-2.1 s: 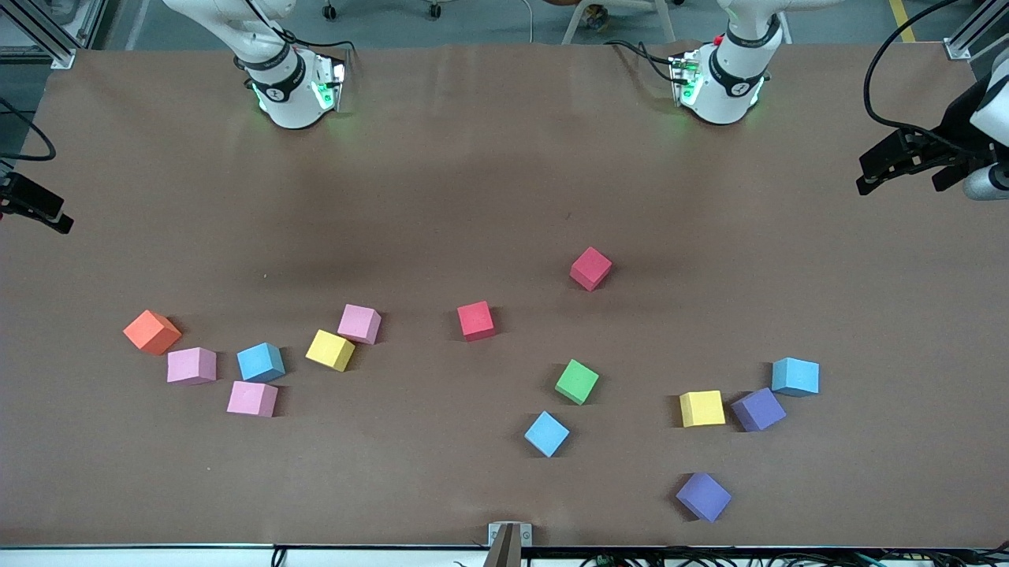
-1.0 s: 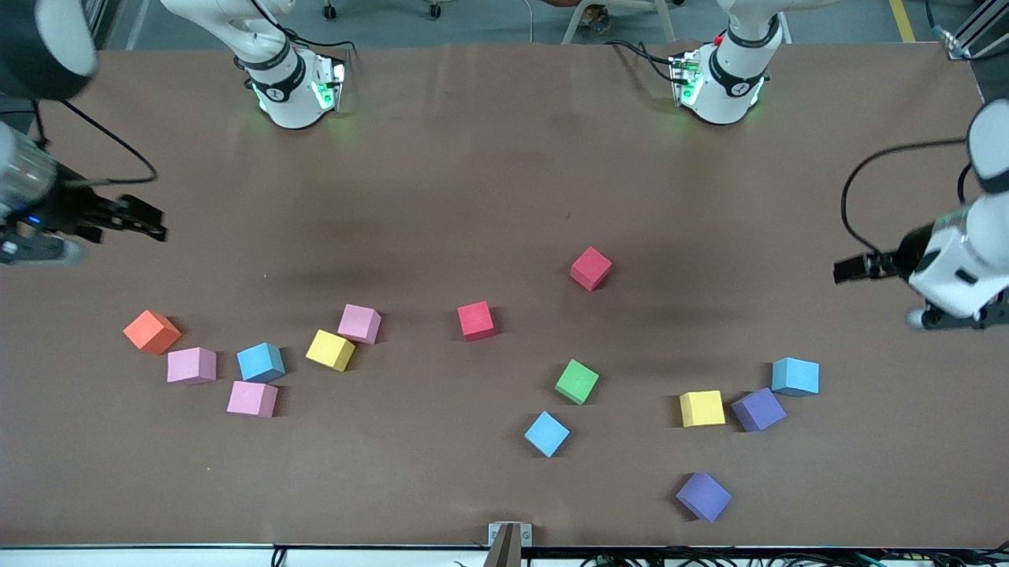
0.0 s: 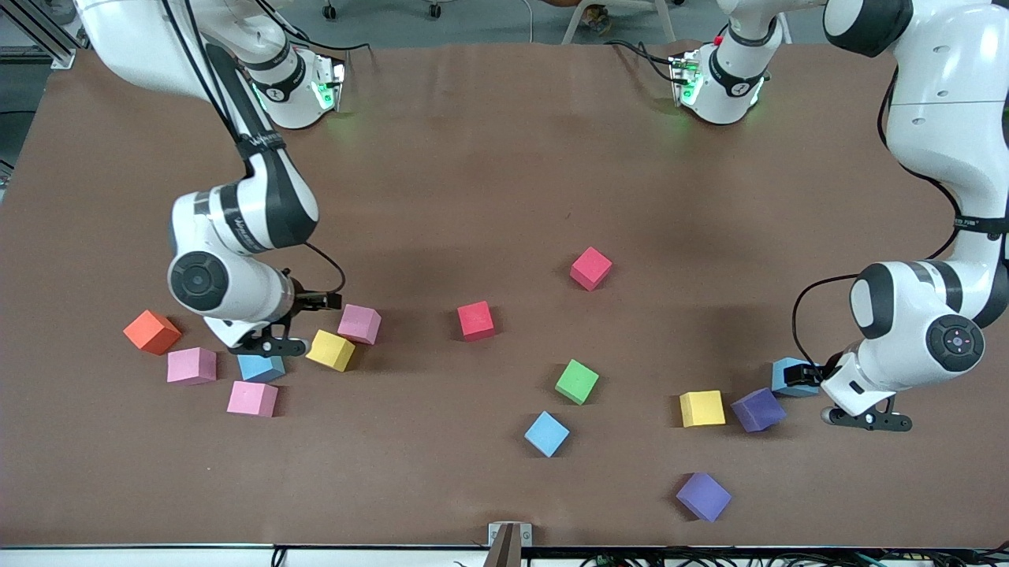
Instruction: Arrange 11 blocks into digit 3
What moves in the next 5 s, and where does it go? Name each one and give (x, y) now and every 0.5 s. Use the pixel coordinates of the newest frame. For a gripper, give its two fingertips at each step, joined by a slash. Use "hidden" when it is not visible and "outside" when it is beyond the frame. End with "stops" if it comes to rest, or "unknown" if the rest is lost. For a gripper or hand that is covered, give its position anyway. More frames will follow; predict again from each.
blue block: (795, 376) (795, 376) (794, 376) (792, 375) (777, 361) (688, 324) (610, 290) hidden hidden (490, 186) (490, 186)
pink block: (360, 324) (360, 324) (360, 324) (359, 325) (357, 326) (344, 322) (316, 318) (292, 323) (283, 318) (298, 288) (321, 259)
robot's left gripper: (791, 384)/(837, 388) (787, 389)/(833, 393) (778, 386)/(823, 391) (781, 384)/(805, 386) (774, 369)/(790, 369) (686, 335)/(701, 333) (569, 275)/(581, 273) (491, 223)/(502, 221) (485, 189)/(495, 188) stops
robot's right gripper: (286, 303)/(332, 304) (324, 307)/(367, 312) (336, 309)/(377, 316) (338, 313)/(377, 320) (347, 315)/(370, 319) (336, 307)/(357, 316) (304, 307)/(325, 318) (281, 307)/(301, 319) (272, 303)/(290, 320) (293, 270)/(305, 292) (329, 238)/(333, 262)

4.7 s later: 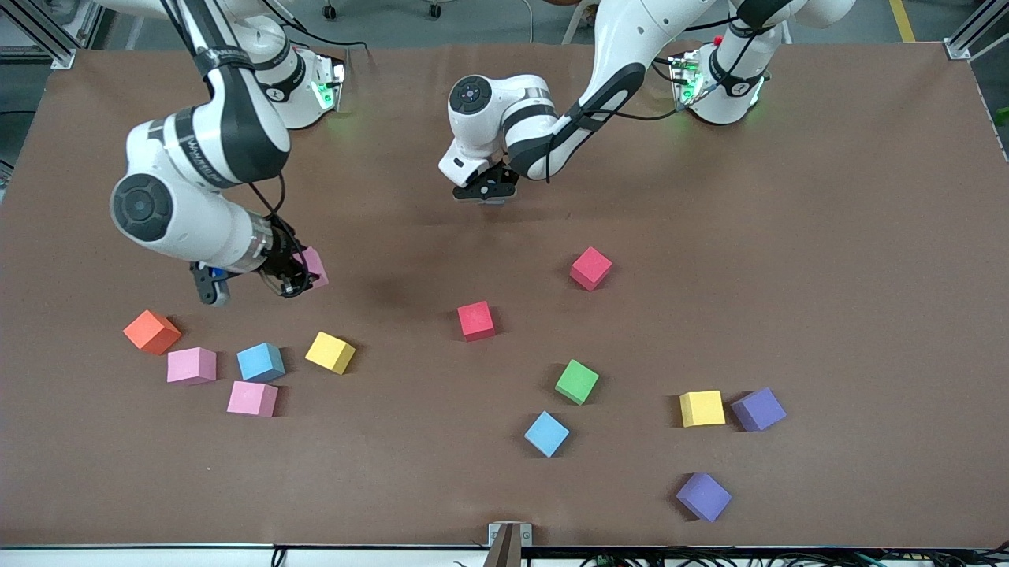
pink block: (307, 268) (331, 252) (356, 239) (391, 222) (419, 210) (439, 202) (451, 196) (456, 194) stops
red block: (591, 268) (591, 268) (591, 268) hidden hidden hidden (591, 268) (591, 268) (591, 268) (576, 252) (553, 227)
robot's left gripper: (484, 191)/(494, 190) (474, 191)/(503, 190) (484, 212)/(517, 204) (555, 279)/(588, 261) (569, 294)/(600, 270) (575, 292)/(604, 265) (577, 293)/(605, 265) (580, 282)/(606, 253) (585, 279)/(601, 261) (574, 269)/(581, 258) (550, 228)/(554, 216)
robot's right gripper: (306, 254)/(313, 277) (335, 236)/(337, 259) (357, 225)/(359, 246) (399, 207)/(399, 228) (419, 198)/(419, 218) (445, 190)/(444, 210) (457, 183)/(455, 202) (461, 182)/(459, 201) stops

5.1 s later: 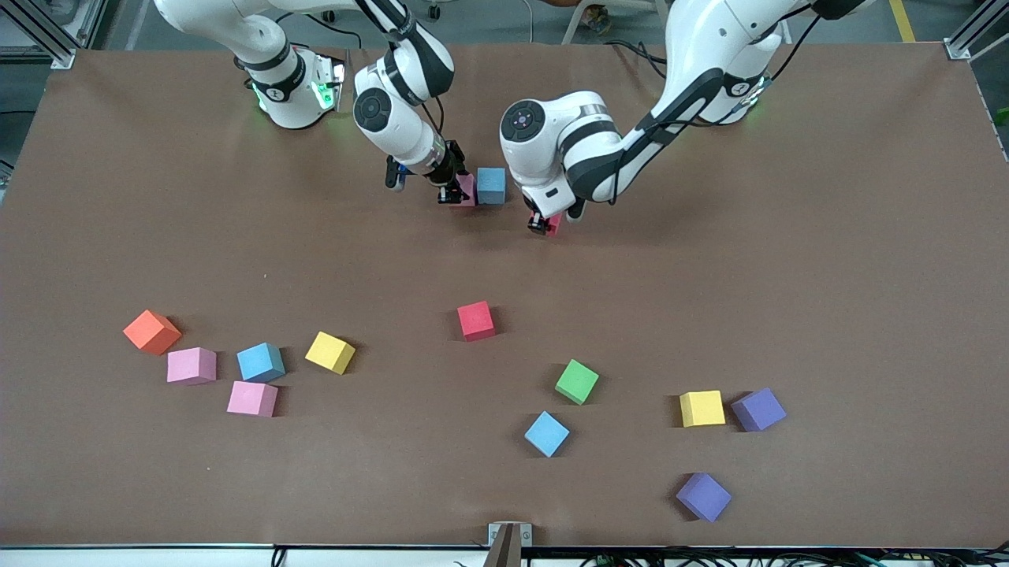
red block: (545, 219) (536, 204) (528, 194) (522, 189) stops
robot's left gripper: (546, 222)/(550, 210) (541, 210)/(542, 198) (532, 196)/(533, 184) (527, 196)/(528, 183) (521, 189)/(522, 177) (521, 189)/(522, 177) (520, 189)/(521, 177) (521, 197)/(523, 169) (517, 197)/(519, 160) (520, 202)/(525, 163) (560, 265)/(567, 223)
robot's right gripper: (466, 178)/(465, 197) (467, 178)/(465, 197) (467, 178)/(465, 197) (468, 178)/(466, 197) (469, 178)/(467, 197) (468, 168)/(464, 204) (470, 162)/(467, 199) (446, 184)/(444, 222) (373, 243)/(380, 280) (357, 290)/(373, 328) (292, 327)/(315, 361)

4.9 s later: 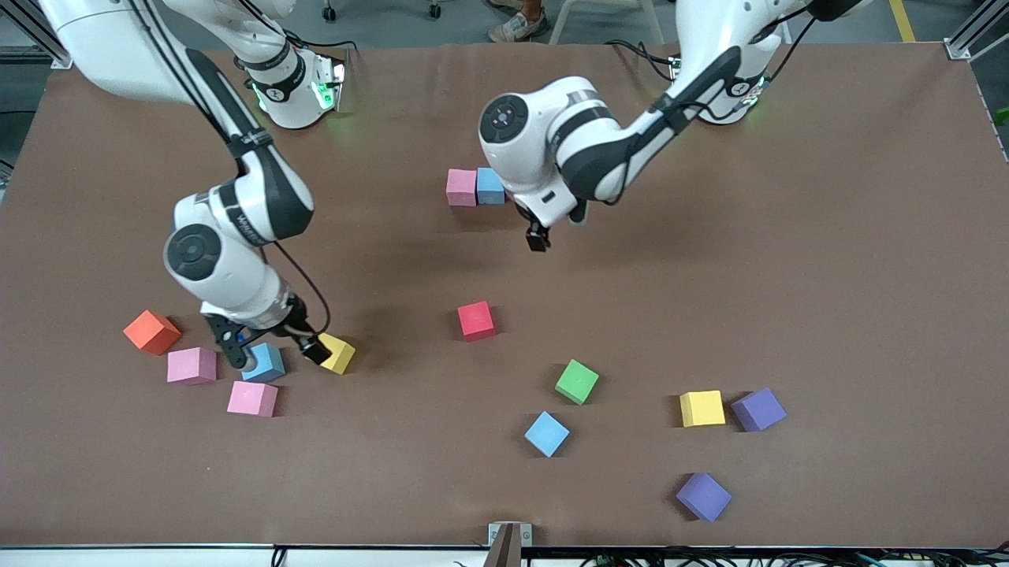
red block: (476, 321) (476, 321) (476, 321) (476, 321) (476, 321) (476, 321) (476, 321) (477, 321) (477, 324) (467, 331) (446, 326)
robot's left gripper: (546, 246)/(552, 205) (619, 317)/(623, 272) (686, 354)/(705, 311) (715, 354)/(755, 327) (709, 381)/(756, 368) (690, 400)/(733, 391) (687, 397)/(732, 393) (679, 407)/(723, 405) (686, 419)/(729, 417) (690, 427)/(728, 424) (693, 433)/(732, 429)
robot's right gripper: (302, 321)/(325, 356) (318, 321)/(344, 352) (404, 290)/(426, 326) (431, 307)/(438, 349) (453, 304)/(460, 343) (459, 307)/(466, 346) (466, 306)/(474, 345) (470, 308)/(477, 341) (471, 316)/(478, 339) (461, 320)/(473, 343) (436, 315)/(457, 332)

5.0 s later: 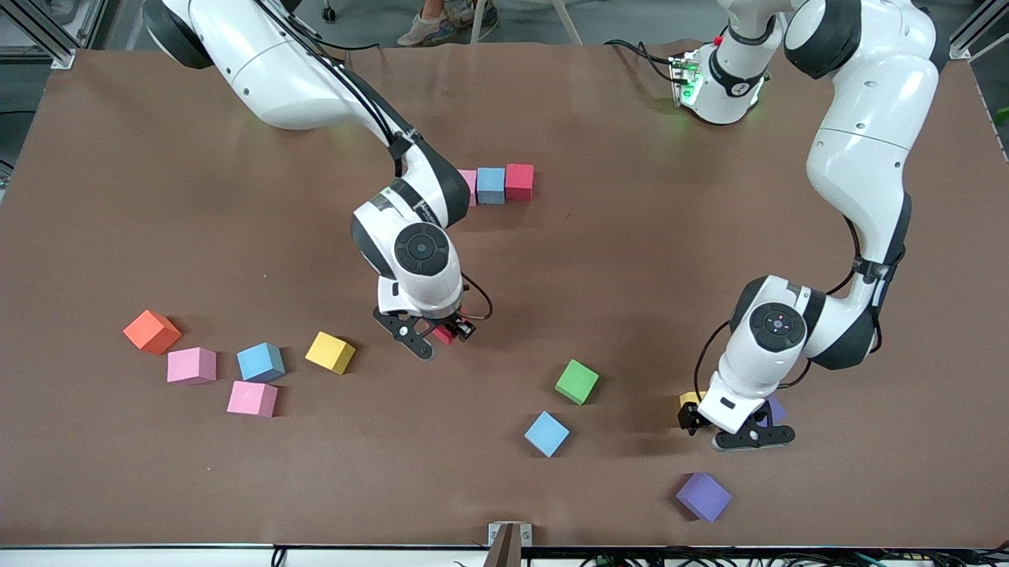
red block: (446, 326) (441, 295) (439, 263) (448, 235) (457, 221) stops
yellow block: (702, 408) (702, 408) (702, 408) (702, 408) (702, 408) (699, 409) (693, 372) (662, 327) hidden hidden (647, 324)
robot's left gripper: (693, 433)/(732, 429) (688, 417)/(728, 416) (695, 414)/(736, 416) (690, 416)/(729, 418) (687, 418)/(724, 419) (696, 421)/(713, 421) (705, 390)/(719, 382) (668, 334)/(678, 323) (627, 297)/(632, 287) (626, 308)/(628, 297) (665, 334)/(666, 322)
robot's right gripper: (436, 315)/(457, 333) (428, 290)/(453, 297) (428, 270)/(454, 268) (437, 243)/(460, 239) (444, 231)/(467, 227) stops

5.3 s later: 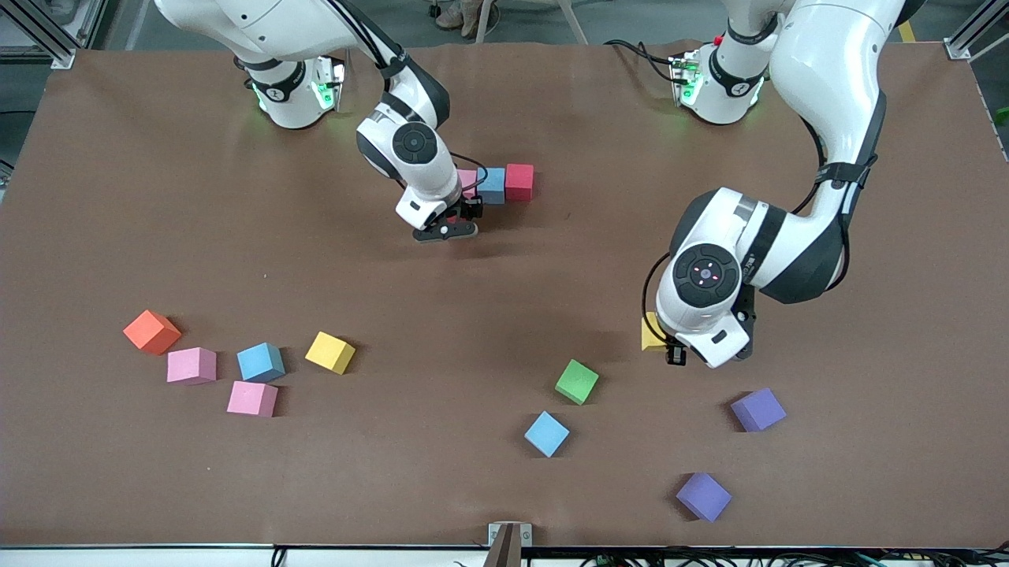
yellow block: (659, 331) (673, 340) (675, 344) (678, 347) stops
robot's left gripper: (672, 339)/(672, 327) (687, 347)/(687, 335) (688, 350)/(688, 338) (693, 353)/(693, 341) stops
robot's right gripper: (446, 225)/(468, 222) (447, 223)/(469, 220) (448, 221)/(470, 218) (449, 220)/(471, 217) (442, 218)/(480, 215) (420, 248)/(460, 251) (307, 320)/(346, 338) (298, 344)/(335, 362) (295, 348)/(332, 364) (301, 348)/(338, 363) (311, 348)/(341, 360)

